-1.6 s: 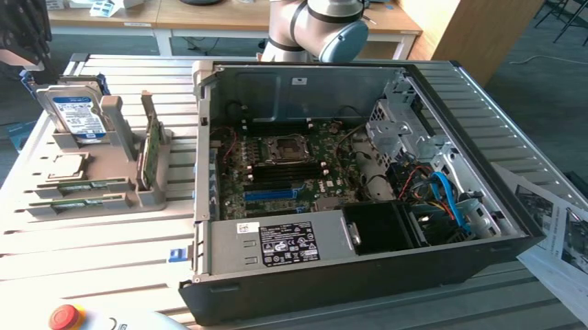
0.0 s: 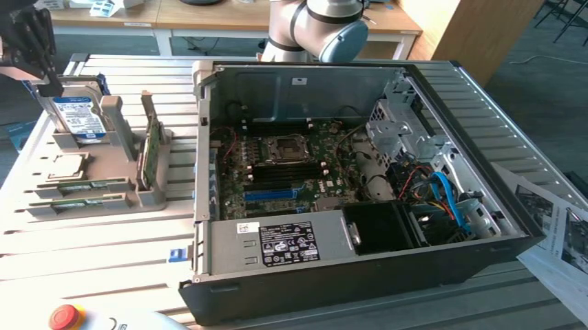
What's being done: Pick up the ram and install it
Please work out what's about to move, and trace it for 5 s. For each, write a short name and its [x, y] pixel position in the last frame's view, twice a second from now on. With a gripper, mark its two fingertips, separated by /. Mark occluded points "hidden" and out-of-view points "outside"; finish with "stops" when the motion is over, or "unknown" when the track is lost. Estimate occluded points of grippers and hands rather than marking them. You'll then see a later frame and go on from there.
gripper: [56, 96]/[56, 96] [57, 100]/[57, 101] [59, 104]/[59, 105] [61, 108]/[61, 108] [62, 112]/[62, 112] [64, 115]/[64, 115] [65, 118]/[65, 118] [66, 121]/[66, 122] [68, 124]/[68, 125] stops

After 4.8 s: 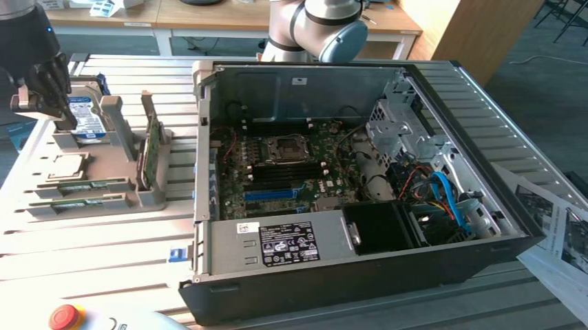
gripper: [70, 128]/[70, 128] [70, 128]/[70, 129] [69, 129]/[69, 130] [68, 131]/[68, 131] [67, 133]/[66, 133] [65, 136]/[65, 136] [63, 138]/[63, 139] [61, 141]/[61, 141] [59, 144]/[58, 144] [56, 147]/[56, 147] [54, 150]/[54, 151]

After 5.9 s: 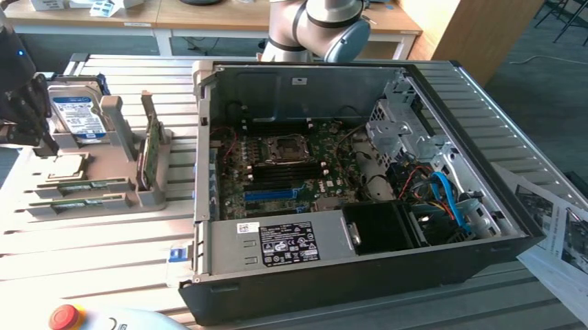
gripper: [51, 154]/[51, 154] [51, 154]/[51, 154] [51, 154]/[51, 154] [52, 152]/[50, 157] [53, 151]/[50, 158] [54, 152]/[51, 159] [57, 154]/[54, 161] [61, 156]/[58, 163] [62, 156]/[59, 164] [62, 157]/[60, 165] [65, 160]/[62, 168]

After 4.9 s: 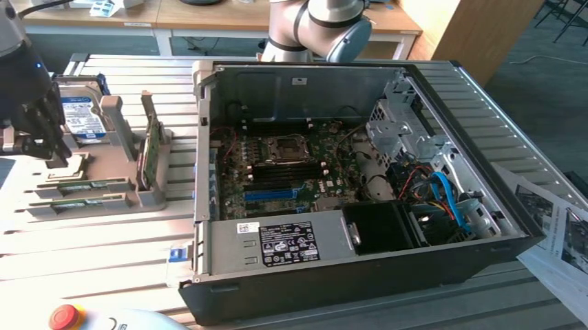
gripper: [64, 160]/[61, 167] [66, 163]/[64, 170] [69, 166]/[66, 174] [71, 170]/[68, 177] [73, 173]/[71, 180] [75, 176]/[73, 183] [77, 179]/[75, 186] [79, 182]/[77, 189] [80, 183]/[78, 191] stops

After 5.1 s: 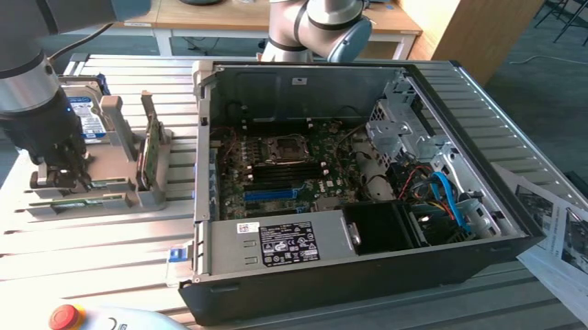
gripper: [84, 184]/[82, 191] [84, 184]/[82, 192] [85, 186]/[83, 193] [87, 188]/[85, 195] [88, 190]/[86, 197] stops

